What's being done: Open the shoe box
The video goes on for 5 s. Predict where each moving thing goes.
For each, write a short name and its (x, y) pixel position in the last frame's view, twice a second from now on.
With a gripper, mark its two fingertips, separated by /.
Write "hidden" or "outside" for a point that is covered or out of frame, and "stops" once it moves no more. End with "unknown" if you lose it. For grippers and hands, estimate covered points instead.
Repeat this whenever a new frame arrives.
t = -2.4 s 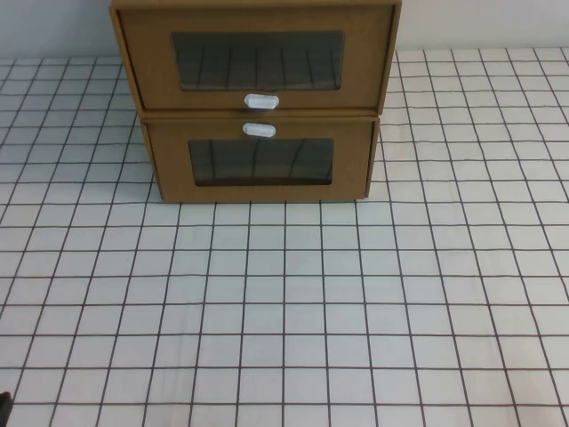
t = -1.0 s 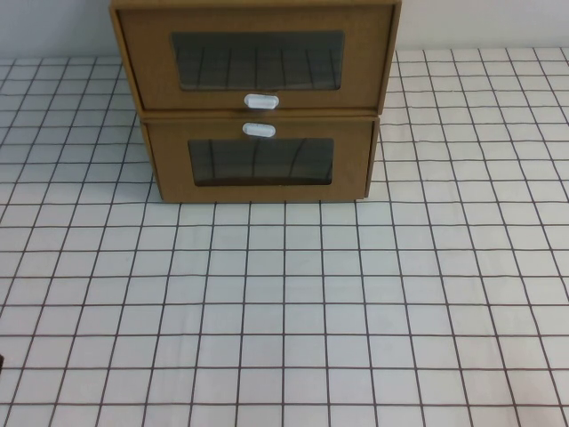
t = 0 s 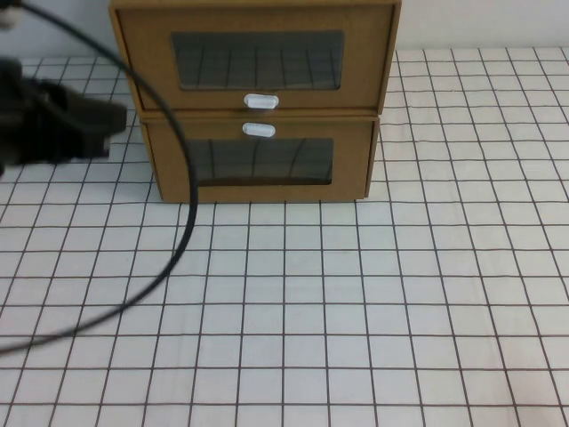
brown cardboard shoe box drawer with window: (259, 61) (259, 61) (259, 61) (259, 61) (259, 61) (260, 62) (260, 63) (260, 65) (260, 66) (261, 69) (261, 73)
left gripper: (124, 109)/(124, 125) outside outside outside outside outside outside outside outside outside (214, 1)/(223, 1)
right gripper: outside outside outside outside outside outside (352, 214)/(384, 164) (285, 178)/(299, 141) (266, 157)/(276, 121) (258, 143)/(266, 108) (258, 139)/(264, 107)

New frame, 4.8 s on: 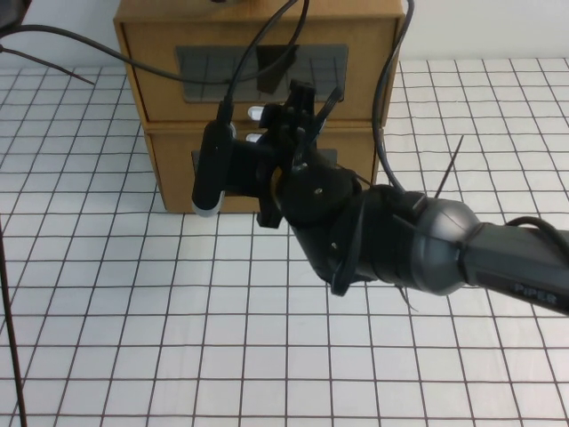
brown cardboard shoe box drawer with window: (261, 73) (261, 73) (261, 73) (260, 73) (260, 73) (259, 81) (256, 91) (254, 101) (250, 119) (247, 130) (247, 130)
right gripper: (261, 142)/(269, 107) (254, 135)/(259, 107) (254, 130)/(258, 105) (255, 124)/(258, 106) (255, 120)/(258, 107) (254, 138)/(257, 125) (253, 160)/(256, 146) (252, 181)/(254, 167) (252, 231)/(264, 216) (250, 270)/(270, 251) (252, 277)/(274, 255)

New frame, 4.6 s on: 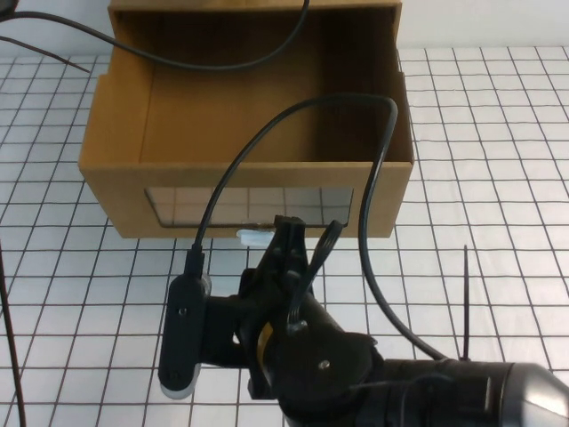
right gripper: (249, 274)/(270, 254) (253, 278)/(275, 255) (243, 290)/(266, 271) (400, 240)/(436, 191) outside outside outside outside outside outside outside

